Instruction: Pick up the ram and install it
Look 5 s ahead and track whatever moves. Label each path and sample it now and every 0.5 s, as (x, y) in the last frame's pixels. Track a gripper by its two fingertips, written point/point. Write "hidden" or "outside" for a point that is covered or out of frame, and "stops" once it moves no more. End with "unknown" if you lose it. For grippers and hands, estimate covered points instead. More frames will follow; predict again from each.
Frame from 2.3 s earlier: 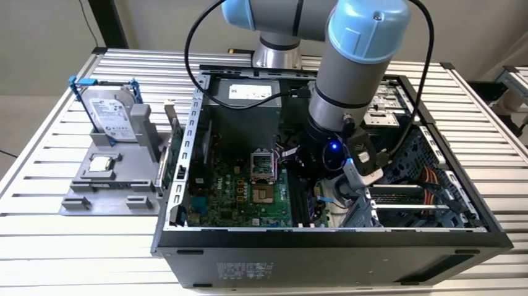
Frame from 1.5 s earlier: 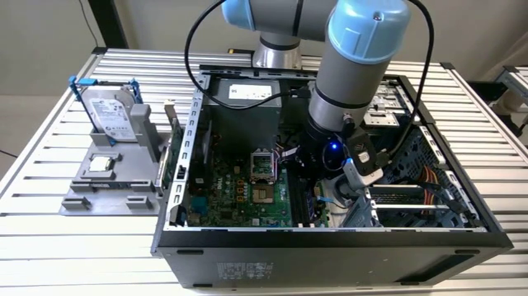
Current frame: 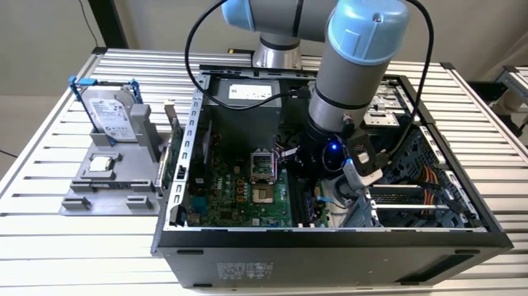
gripper: (332, 184)/(287, 183) (332, 184)/(287, 183) (333, 182)/(288, 181) (335, 178)/(289, 176) (337, 174)/(290, 172) (312, 177)/(312, 177) stops

